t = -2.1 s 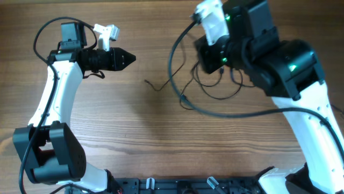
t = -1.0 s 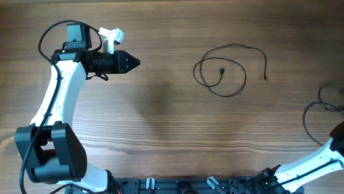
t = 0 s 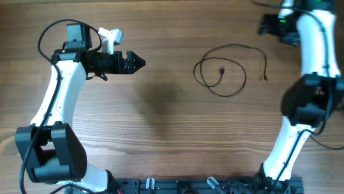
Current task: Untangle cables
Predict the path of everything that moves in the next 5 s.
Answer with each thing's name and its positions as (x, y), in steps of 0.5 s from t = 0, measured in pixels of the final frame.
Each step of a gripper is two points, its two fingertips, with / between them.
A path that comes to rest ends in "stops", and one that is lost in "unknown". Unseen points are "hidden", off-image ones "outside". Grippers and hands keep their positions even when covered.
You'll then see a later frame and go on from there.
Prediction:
black USB cable: (228, 70) (228, 70) (228, 70) (228, 70) (228, 70) (226, 70) (238, 72) (277, 74) (315, 76) hidden (322, 52)
robot's left gripper: (128, 63)/(145, 63) (116, 62)/(138, 63) (117, 63)/(138, 65) (120, 64)/(141, 66) (121, 64)/(141, 66) (121, 65)/(141, 66) (121, 65)/(141, 67) (126, 69)/(144, 70) (129, 76)/(147, 75) (141, 76)/(158, 78) (147, 80)/(164, 83)
robot's right gripper: (263, 32)/(287, 41) (234, 38)/(259, 43) (228, 69)/(254, 71) (234, 80)/(257, 91) (238, 89)/(255, 98) (237, 88)/(250, 94) (215, 77)/(215, 77) (278, 24)/(278, 24) outside outside outside

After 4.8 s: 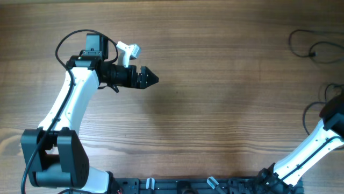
black USB cable: (317, 47) (328, 59) (329, 62) stops
robot's left gripper: (142, 79)/(158, 80) (148, 80)/(165, 83) (148, 80)/(165, 83) (149, 63)/(166, 70) (98, 51)/(127, 52) (101, 60)/(126, 61) (122, 80)/(147, 82) (122, 80)/(148, 83) (122, 81)/(148, 83) (107, 91)/(135, 92) (93, 105)/(120, 102)
robot's right gripper: outside outside outside outside (286, 10)/(318, 16) (244, 58)/(278, 61) (221, 78)/(247, 80) stops

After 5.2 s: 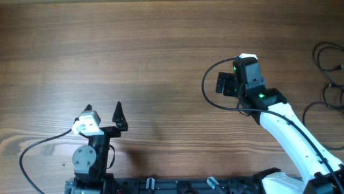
robot's right gripper: (221, 78)/(248, 81) (221, 78)/(248, 81) (221, 78)/(248, 81) (221, 78)/(248, 81) (231, 73)/(258, 75) (240, 97)/(266, 96) (248, 98)/(276, 99) (246, 100)/(276, 97) stops

